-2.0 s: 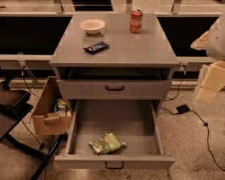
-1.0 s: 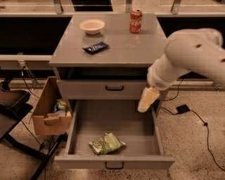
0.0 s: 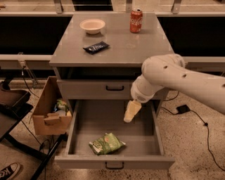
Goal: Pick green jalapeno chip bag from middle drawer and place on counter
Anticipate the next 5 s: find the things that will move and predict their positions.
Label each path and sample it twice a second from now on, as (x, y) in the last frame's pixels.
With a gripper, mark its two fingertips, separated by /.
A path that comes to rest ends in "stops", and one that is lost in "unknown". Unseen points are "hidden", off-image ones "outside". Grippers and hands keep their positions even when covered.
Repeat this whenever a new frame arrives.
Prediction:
green jalapeno chip bag: (107, 144) (107, 144) (107, 144) (107, 144) (107, 144) (106, 145) (105, 146) (108, 146) (112, 147) (121, 145) (140, 137)
robot gripper with yellow fingers: (127, 121)/(135, 91) (117, 133)/(123, 105) (108, 141)/(113, 116) (106, 146)/(110, 123) (106, 152)/(108, 130) (105, 150)/(107, 136) (103, 148)/(105, 143) (106, 148)/(107, 143) (108, 147)/(110, 143) (116, 144)/(118, 140) (135, 135)/(136, 131)

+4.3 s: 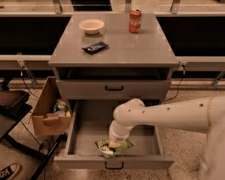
green jalapeno chip bag: (114, 147) (134, 139) (153, 131) (158, 125) (163, 115) (169, 103) (178, 89) (187, 73) (198, 44) (199, 23) (181, 27)
robot gripper with yellow fingers: (110, 147)/(111, 143) (129, 138)/(130, 134) (148, 129)/(149, 124) (152, 122)/(153, 118) (157, 112)/(158, 108) (163, 100)/(164, 95) (172, 86)/(172, 82) (180, 70)/(179, 66) (191, 41)/(190, 37) (194, 20)/(192, 15) (177, 25)/(175, 20)

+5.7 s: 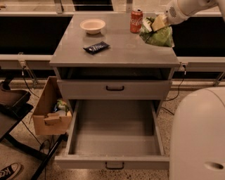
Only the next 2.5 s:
green jalapeno chip bag: (157, 33) (149, 38) (146, 40) (143, 42) (141, 44) (141, 44)
robot gripper with yellow fingers: (154, 31)/(152, 26) (146, 35)/(145, 31) (143, 37)/(142, 33) (139, 38)/(141, 34) (129, 40)/(141, 35) (142, 36)/(153, 31)

